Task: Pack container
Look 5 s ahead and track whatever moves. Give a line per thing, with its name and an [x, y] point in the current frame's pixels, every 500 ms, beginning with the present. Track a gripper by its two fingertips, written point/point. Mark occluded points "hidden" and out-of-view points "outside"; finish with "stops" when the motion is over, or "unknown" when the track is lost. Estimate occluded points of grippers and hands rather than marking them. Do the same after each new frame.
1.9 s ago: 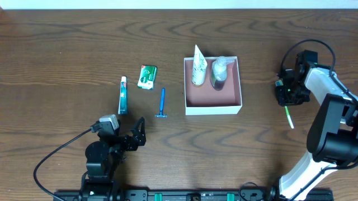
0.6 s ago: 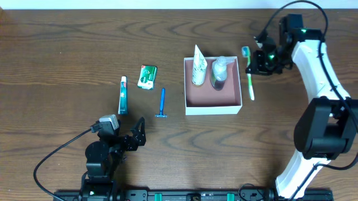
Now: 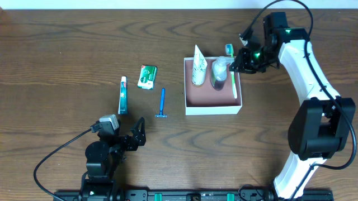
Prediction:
green and white toothbrush: [232, 71] [229, 80] [227, 85] stops
robot's left gripper: [120, 120]/[143, 119] [120, 120]/[143, 119] [120, 120]/[143, 119] [120, 120]/[143, 119] [121, 120]/[143, 119] [124, 124]/[148, 126] [107, 106]/[136, 106] [111, 91]/[139, 88] [118, 62]/[147, 63] [126, 64]/[152, 65] [130, 72]/[155, 74]
robot's right gripper: [228, 69]/[230, 70] [227, 72]/[233, 73] [232, 65]/[243, 68] [270, 59]/[293, 69] [281, 60]/[304, 71] stops

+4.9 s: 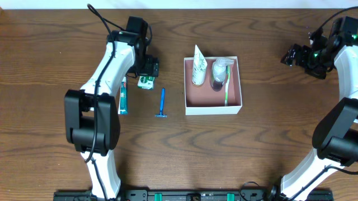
robot's left gripper: [130, 70]/[154, 72] [132, 74]/[156, 75] [133, 75]/[157, 77] [133, 76]/[157, 78] [134, 76]/[158, 78] [136, 78]/[159, 80] [137, 77]/[160, 78] [137, 75]/[160, 77] [137, 79]/[160, 81] [141, 78]/[156, 80] [143, 78]/[154, 79]

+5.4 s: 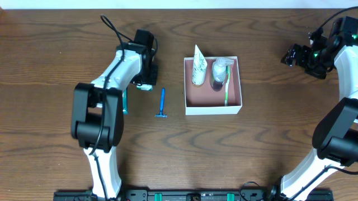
green soap box: [145, 79] [143, 67] [184, 74] [205, 83] [209, 90] [214, 98] stops
robot's left gripper: [141, 79]/[153, 80] [139, 64]/[153, 67] [184, 77]/[198, 84] [203, 85]/[213, 96] [214, 82]/[222, 92] [212, 83]/[222, 97] [211, 83]/[222, 97] [180, 68]/[206, 89] [100, 63]/[130, 63] [103, 81]/[129, 79] [110, 89]/[134, 87]

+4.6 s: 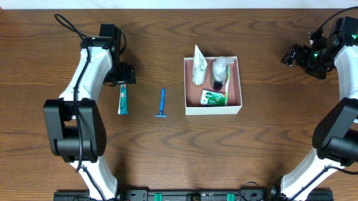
robot's left gripper: [104, 84]/[130, 81] [109, 89]/[134, 87] [106, 89]/[130, 86] [107, 90]/[131, 88] [108, 94]/[132, 91] [112, 92]/[136, 90] [113, 92]/[137, 90] [113, 95]/[137, 93] [117, 93]/[133, 92] [120, 94]/[127, 93] [120, 96]/[125, 95]

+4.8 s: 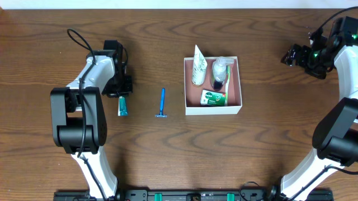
teal toothpaste tube: [122, 98] [126, 86] [130, 75] hidden [209, 99] hidden hidden hidden hidden hidden hidden
robot's left gripper: [121, 95]/[125, 95] [118, 93]/[123, 92] [133, 64]/[139, 65] [189, 63]/[195, 67] [207, 72]/[213, 76] [211, 78]/[217, 82] [175, 70]/[198, 85] [139, 79]/[168, 84] [140, 93]/[166, 95] [145, 94]/[170, 94] [145, 94]/[169, 94]

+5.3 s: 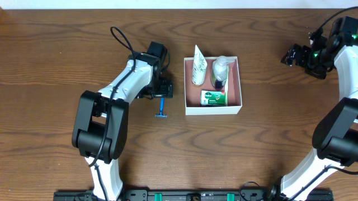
blue razor: [162, 104] [162, 104] [162, 104] [162, 104] [161, 104] [160, 104] [159, 102] [160, 84] [160, 73] hidden [214, 82]
robot's left gripper: [146, 95]/[169, 95] [150, 95]/[172, 95] [149, 101]/[170, 101] [152, 101]/[170, 102] [158, 102]/[166, 102] [160, 102]/[164, 102] [160, 103]/[162, 103] [163, 78]/[165, 78] [182, 56]/[185, 57] [220, 62]/[223, 64] [222, 75]/[224, 76]

